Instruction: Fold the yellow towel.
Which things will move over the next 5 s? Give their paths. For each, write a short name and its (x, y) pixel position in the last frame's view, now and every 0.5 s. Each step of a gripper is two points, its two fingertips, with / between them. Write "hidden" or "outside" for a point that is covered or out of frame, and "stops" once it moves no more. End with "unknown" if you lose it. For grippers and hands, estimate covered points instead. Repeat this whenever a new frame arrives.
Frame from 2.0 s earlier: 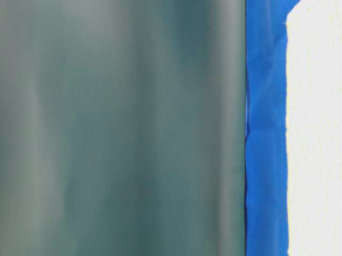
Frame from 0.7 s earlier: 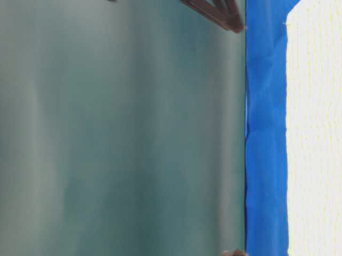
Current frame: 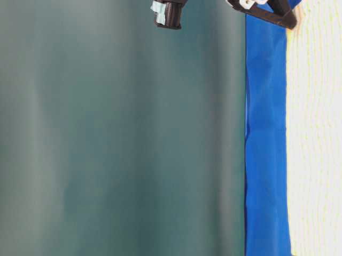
yellow checked towel: (316, 131) (315, 130) (301, 130) (305, 129) (311, 129) (321, 121) (334, 96) (338, 102) (339, 107) (339, 107) (339, 112)
right gripper: (295, 25)/(292, 28) (289, 25)/(286, 28) (263, 23)/(260, 26) (273, 9)/(269, 13) outside outside outside outside (289, 0)/(285, 1) (331, 2)/(328, 4) outside

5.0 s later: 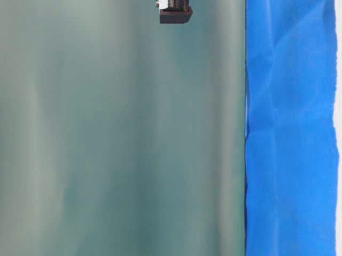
yellow checked towel: (339, 112) (335, 115) (318, 121) (302, 128) (283, 144) (281, 114) (278, 49) (277, 32) (282, 24) (300, 61) (304, 97)
left gripper: outside outside outside outside (259, 248)/(255, 246) (248, 125)/(243, 120) (241, 16)/(235, 13) (235, 0)/(229, 0) (243, 0)/(236, 0) (312, 41)/(306, 37) (334, 96)/(329, 93)
right gripper: outside outside outside (245, 7)/(241, 11) (216, 58)/(213, 62) (199, 81)/(196, 84) (201, 79)/(199, 82) (209, 70)/(206, 73) (215, 52)/(212, 55) (223, 97)/(220, 100) (237, 130)/(234, 134)

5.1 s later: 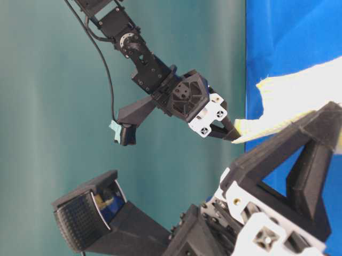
yellow checked towel: (305, 104) (304, 114) (305, 121) (305, 122) (305, 122) (305, 122) (305, 122) (303, 122) (298, 122) (294, 121) (298, 120)
left gripper: (338, 107)/(333, 103) (341, 125)/(320, 113) (213, 139)/(204, 131) (197, 157)/(189, 152) (208, 156)/(202, 152) (241, 151)/(236, 148) (264, 153)/(261, 151) (265, 158)/(263, 156) (251, 159)/(249, 157) (248, 161)/(245, 158) (257, 159)/(253, 156)
right gripper: (239, 137)/(236, 140) (246, 143)/(239, 146) (207, 125)/(201, 128) (181, 73)/(176, 77) (204, 81)/(198, 84) (244, 88)/(239, 92) (267, 89)/(264, 92) (267, 88)/(264, 92) (255, 89)/(252, 93) (249, 89)/(246, 93) (259, 81)/(255, 85)

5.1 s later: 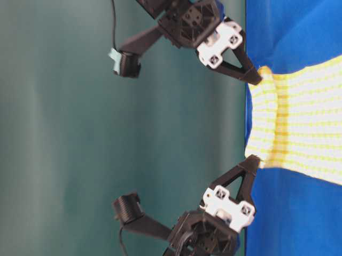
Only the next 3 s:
yellow checked towel: (299, 120) (309, 117) (316, 118) (322, 119) (326, 120) stops
left gripper: (259, 159)/(255, 156) (298, 172)/(292, 168) (315, 183)/(311, 179) (332, 194)/(331, 190) (341, 196)/(341, 190) (292, 226)/(285, 207) outside
right gripper: (261, 80)/(257, 84) (281, 67)/(277, 72) (305, 63)/(302, 68) (328, 58)/(327, 63) (341, 53)/(337, 62) (288, 22)/(274, 42) outside

